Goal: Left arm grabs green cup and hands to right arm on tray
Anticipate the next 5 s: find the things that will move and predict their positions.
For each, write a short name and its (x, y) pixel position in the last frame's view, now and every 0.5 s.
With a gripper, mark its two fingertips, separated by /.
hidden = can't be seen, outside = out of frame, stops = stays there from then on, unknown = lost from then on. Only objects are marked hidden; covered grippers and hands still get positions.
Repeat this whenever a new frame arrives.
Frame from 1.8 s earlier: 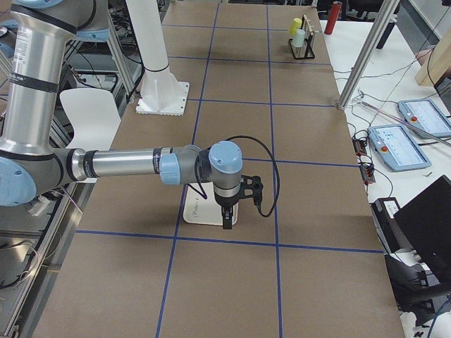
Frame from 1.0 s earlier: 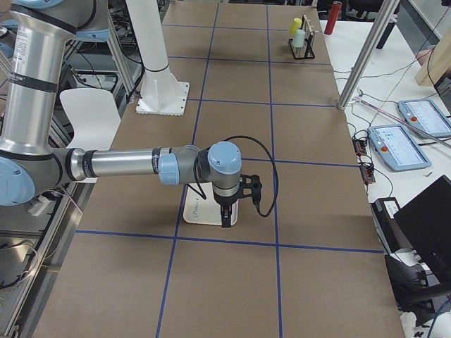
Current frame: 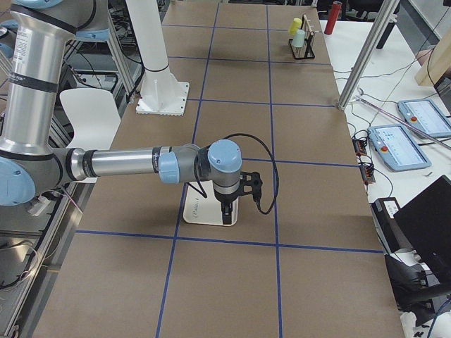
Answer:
robot's left gripper: (250, 0)/(249, 4) (258, 3)/(258, 8) (266, 15)/(267, 21) (280, 26)/(282, 32) (289, 30)/(290, 37) (293, 33)/(295, 40) (295, 33)/(297, 41) stops

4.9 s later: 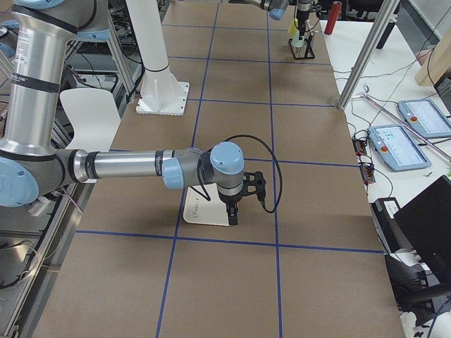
pale green cup: (299, 38) (298, 29) (296, 21) (295, 12) (280, 27) (264, 42) (258, 53) (260, 59) (259, 55) (259, 51) (257, 45)
robot's left gripper: (298, 35)/(299, 42) (299, 36)/(300, 42) (301, 22)/(302, 27) (295, 9)/(296, 15) (276, 21)/(280, 23) (256, 41)/(262, 41) (254, 56)/(262, 54) (255, 61)/(264, 58) (257, 59)/(267, 54) (257, 56)/(266, 50) (252, 47)/(263, 40)
robot's right gripper: (232, 197)/(234, 221) (232, 197)/(234, 220) (233, 196)/(236, 219) (234, 195)/(237, 219) (238, 187)/(243, 210) (247, 147)/(251, 170) (266, 128)/(272, 149) (280, 103)/(283, 122) (278, 85)/(277, 105) (274, 79)/(272, 99) (266, 62)/(262, 83)

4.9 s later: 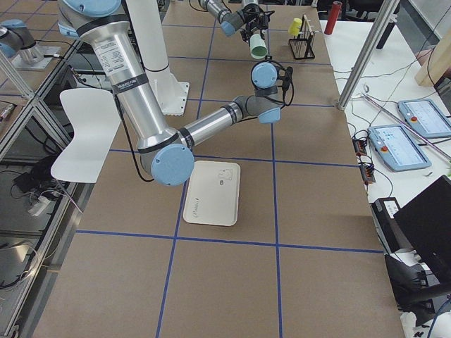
pale green cup: (258, 46) (252, 37) (248, 31) (247, 31) (245, 32) (243, 34) (241, 36) (241, 39) (248, 57) (259, 83) hidden
robot's left gripper: (253, 49)/(263, 42) (248, 39)/(260, 32) (241, 32)/(253, 26) (236, 33)/(250, 26) (238, 34)/(252, 28) (239, 37)/(252, 31) (237, 40)/(251, 34) (234, 39)/(252, 30) (239, 39)/(255, 28) (255, 44)/(267, 35) (262, 40)/(272, 34)
robot's right gripper: (268, 65)/(263, 86) (257, 49)/(252, 68) (250, 41)/(245, 60) (247, 38)/(242, 56) (243, 37)/(239, 54) (241, 39)/(238, 49) (239, 42)/(238, 46) (239, 46)/(239, 47) (245, 59)/(245, 59) (259, 90)/(259, 91) (272, 117)/(272, 118)

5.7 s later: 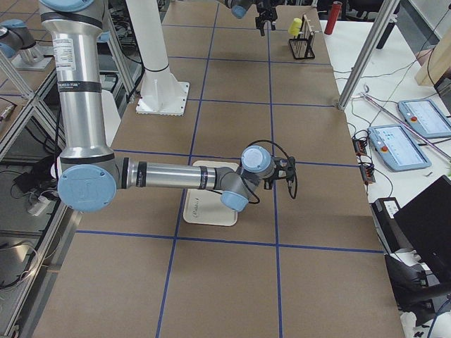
robot's left gripper: (263, 39)/(273, 33) (265, 39)/(274, 34) (265, 40)/(274, 35) (265, 40)/(274, 35) (265, 39)/(274, 35) (265, 39)/(274, 35) (266, 38)/(275, 33) (271, 31)/(279, 28) (275, 15)/(278, 16) outside/(269, 5) outside
robot's right gripper: (273, 174)/(273, 175) (252, 182)/(252, 183) (224, 187)/(224, 188) (216, 190)/(216, 190) (213, 189)/(213, 190) (215, 189)/(215, 192) (218, 175)/(218, 189) (229, 163)/(229, 184) (241, 176)/(243, 198) (245, 181)/(246, 204) (241, 185)/(243, 208)

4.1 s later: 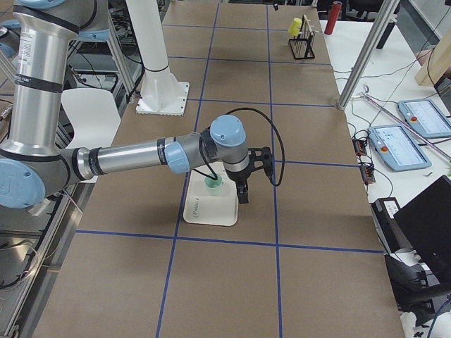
robot's left gripper: (275, 11)/(276, 14) outside/(267, 3) outside outside outside outside/(246, 0) stops
robot's right gripper: (243, 177)/(245, 200) (244, 182)/(246, 205) (240, 187)/(241, 210) (238, 191)/(241, 214) (241, 194)/(243, 217) (240, 197)/(242, 220) (238, 200)/(240, 223) (237, 204)/(239, 227) (236, 206)/(237, 229) (235, 204)/(235, 228) (236, 202)/(234, 226)

